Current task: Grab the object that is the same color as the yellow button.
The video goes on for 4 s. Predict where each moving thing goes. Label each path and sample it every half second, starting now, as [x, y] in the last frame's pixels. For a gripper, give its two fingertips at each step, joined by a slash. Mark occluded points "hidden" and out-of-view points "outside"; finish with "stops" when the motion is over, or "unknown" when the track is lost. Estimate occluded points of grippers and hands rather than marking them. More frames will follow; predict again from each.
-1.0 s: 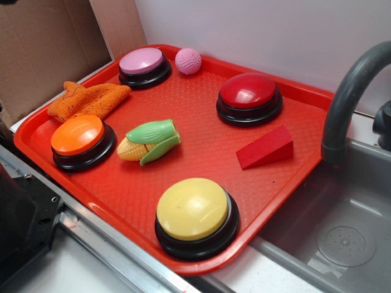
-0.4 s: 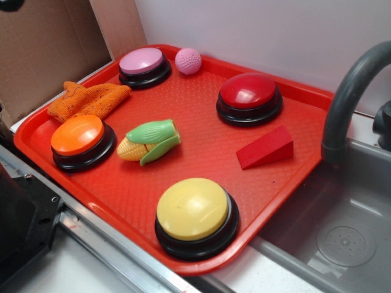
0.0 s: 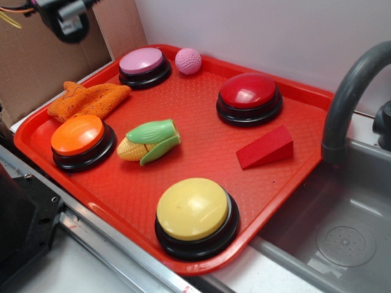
toy corn with green husk: [150, 142] [150, 142] [150, 142] [149, 143] [149, 143] [149, 144] [122, 122] [88, 95] [55, 68]
robot's right gripper: [54, 18]/[75, 40] [95, 59]/[98, 93] [112, 74]/[118, 98] [144, 117]/[152, 142] [149, 131]/[157, 158] [147, 141]/[156, 167] [145, 148]/[155, 172] [133, 145]/[144, 170] [38, 73]/[63, 84]

